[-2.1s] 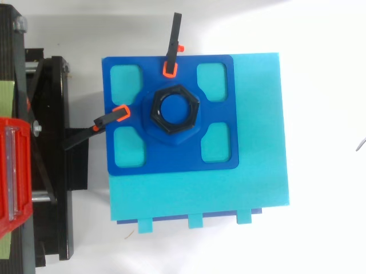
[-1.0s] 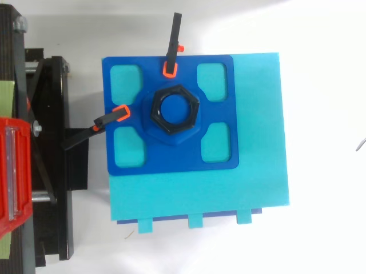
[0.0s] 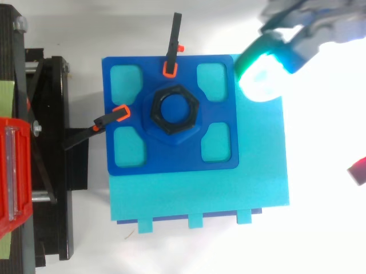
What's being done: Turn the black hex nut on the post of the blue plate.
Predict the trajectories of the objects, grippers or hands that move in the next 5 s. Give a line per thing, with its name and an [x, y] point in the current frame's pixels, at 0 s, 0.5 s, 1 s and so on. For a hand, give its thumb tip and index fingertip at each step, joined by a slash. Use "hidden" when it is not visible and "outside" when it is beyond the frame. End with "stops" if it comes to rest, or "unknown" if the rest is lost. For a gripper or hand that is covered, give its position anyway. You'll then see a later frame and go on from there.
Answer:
five-fingered robot hand with glowing fingertips: [352, 148]/[261, 83] [252, 183]/[181, 118] [193, 220]/[132, 155] [193, 208]/[136, 145] [193, 196]/[141, 135] [195, 178]/[144, 119] [199, 148]/[148, 89] [199, 148]/[144, 82] [185, 199]/[128, 125] [177, 220]/[128, 150] [183, 196]/[137, 132]

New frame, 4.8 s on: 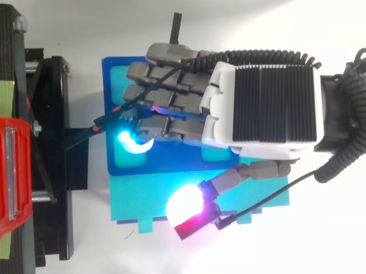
five-fingered robot hand with glowing fingertips: [182, 207]/[136, 142] [185, 180]/[139, 117] [190, 158]/[143, 97] [190, 146]/[140, 85] [190, 151]/[139, 88] [191, 161]/[141, 98] [192, 171]/[143, 108] [197, 151]/[150, 90] [191, 160]/[140, 95] [182, 187]/[129, 119] [176, 212]/[126, 145]

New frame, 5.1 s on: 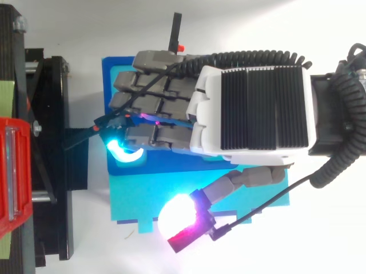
five-fingered robot hand with glowing fingertips: [174, 217]/[126, 151] [180, 191]/[132, 128] [186, 164]/[137, 105] [191, 140]/[142, 85] [188, 154]/[136, 96] [181, 197]/[127, 134] [185, 206]/[133, 143] [187, 198]/[137, 137] [189, 175]/[139, 116] [196, 147]/[146, 91] [195, 140]/[142, 82]

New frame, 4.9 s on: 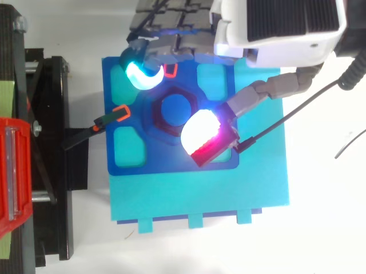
five-fingered robot hand with glowing fingertips: [197, 132]/[145, 76] [188, 171]/[130, 104] [189, 194]/[136, 129] [190, 205]/[142, 143] [194, 196]/[145, 136] [198, 176]/[146, 118] [202, 159]/[146, 102] [200, 164]/[144, 106] [196, 184]/[139, 124] [197, 209]/[142, 149] [199, 218]/[147, 158]

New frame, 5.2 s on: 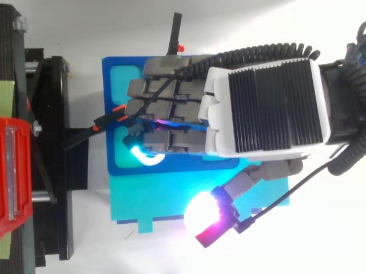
five-fingered robot hand with glowing fingertips: [200, 214]/[149, 155] [200, 196]/[146, 142] [202, 174]/[143, 130] [202, 161]/[141, 112] [203, 148]/[145, 96] [197, 164]/[139, 108] [188, 202]/[129, 143] [186, 222]/[128, 163] [191, 218]/[134, 161] [196, 214]/[140, 159] [199, 204]/[143, 150]

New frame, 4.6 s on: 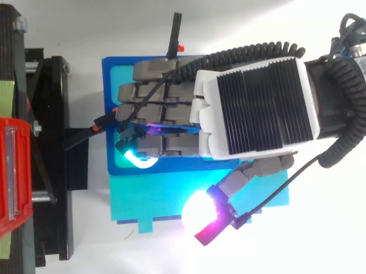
five-fingered robot hand with glowing fingertips: [197, 213]/[141, 158] [200, 201]/[144, 147] [202, 188]/[146, 136] [201, 183]/[145, 130] [205, 172]/[145, 120] [210, 160]/[148, 109] [214, 147]/[152, 97] [216, 142]/[155, 92] [208, 162]/[143, 112] [201, 168]/[133, 138] [192, 168]/[126, 141]

